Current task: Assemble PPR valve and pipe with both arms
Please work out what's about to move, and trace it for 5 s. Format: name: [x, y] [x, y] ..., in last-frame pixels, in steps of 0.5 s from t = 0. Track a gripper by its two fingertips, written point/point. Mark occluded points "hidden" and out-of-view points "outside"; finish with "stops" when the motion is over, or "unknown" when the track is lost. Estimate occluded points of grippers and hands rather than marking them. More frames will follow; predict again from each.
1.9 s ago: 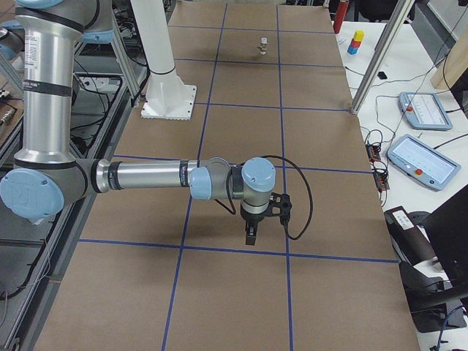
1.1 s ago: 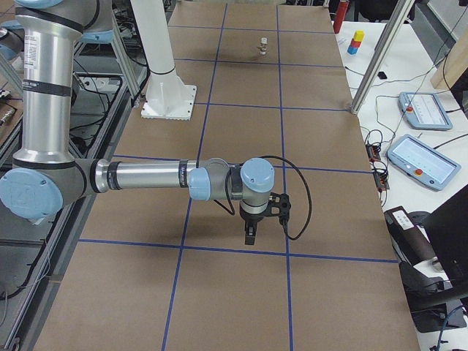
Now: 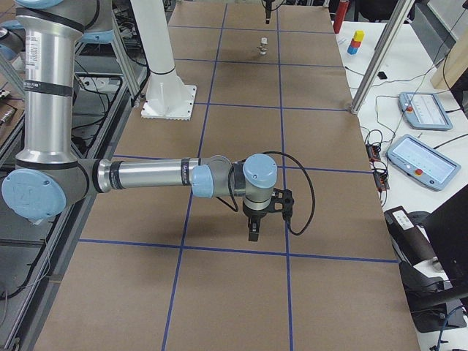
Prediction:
white and brass PPR valve: [263, 46] [263, 46] [263, 46] [263, 46] [263, 46] [264, 45] [266, 44] [266, 58] [266, 75] [266, 87] [266, 99]
robot's left gripper: [264, 20]/[264, 27] [264, 35]/[264, 43] [263, 40]/[263, 48] [262, 41]/[261, 48] [261, 44]/[261, 48] [260, 43]/[260, 46] [264, 40]/[264, 44] [265, 49]/[266, 53] [268, 76]/[269, 81] [268, 93]/[268, 98] [265, 95]/[266, 100]
robot's right gripper: [254, 212]/[253, 237] [254, 212]/[253, 237] [254, 212]/[253, 237] [254, 213]/[253, 237] [254, 213]/[253, 237] [256, 212]/[255, 236] [257, 210]/[257, 235] [264, 206]/[264, 230] stops

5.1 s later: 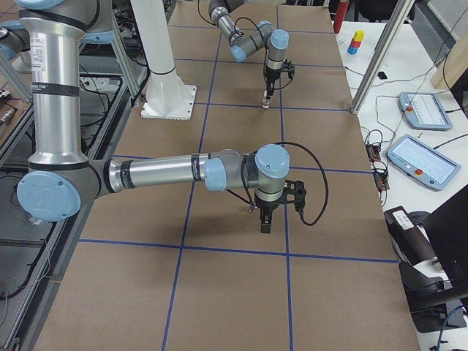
robot's left gripper: [265, 95]/[266, 100] [265, 95]/[266, 102] [268, 87]/[269, 97] [272, 53]/[272, 61] [274, 36]/[272, 44] stops
robot's right gripper: [265, 204]/[265, 229] [266, 204]/[265, 228] [267, 202]/[267, 226] [271, 189]/[273, 211] [269, 180]/[271, 201] [262, 185]/[265, 204] [257, 195]/[261, 214] [253, 195]/[257, 212] [251, 198]/[255, 212] [251, 200]/[254, 212] [252, 203]/[254, 209]

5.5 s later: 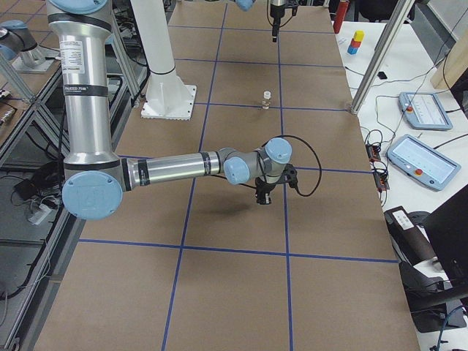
small metal pipe fitting: [260, 200] [278, 152] [293, 108] [284, 99] [275, 90] [271, 87] stops
robot's left gripper: [274, 36]/[272, 44] [274, 35]/[271, 43] [277, 26]/[274, 34] stops
robot's right gripper: [259, 194]/[260, 201] [286, 150]/[287, 156] [292, 100]/[293, 105] [281, 74]/[281, 78] [273, 80]/[273, 84] [271, 83]/[272, 87] [270, 83]/[270, 87] [269, 85]/[270, 88] stops

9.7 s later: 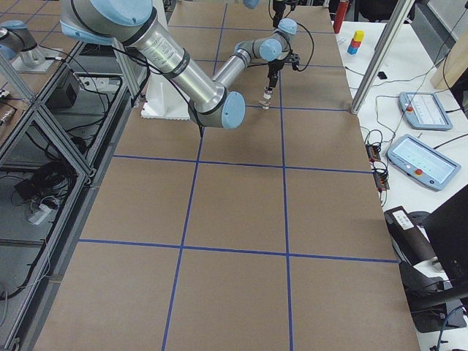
robot's left gripper: [276, 27]/[273, 35] [277, 24]/[273, 32] [277, 10]/[273, 16] [271, 2]/[268, 8] [268, 3]/[266, 9] outside/[266, 5] stops
robot's right gripper: [269, 79]/[270, 90] [284, 66]/[284, 78] [297, 96]/[300, 111] [292, 155]/[298, 175] [280, 193]/[285, 216] [269, 211]/[271, 235] [267, 213]/[270, 237] [263, 223]/[263, 249] [262, 226]/[261, 253] [266, 222]/[265, 249] [266, 222]/[266, 249]

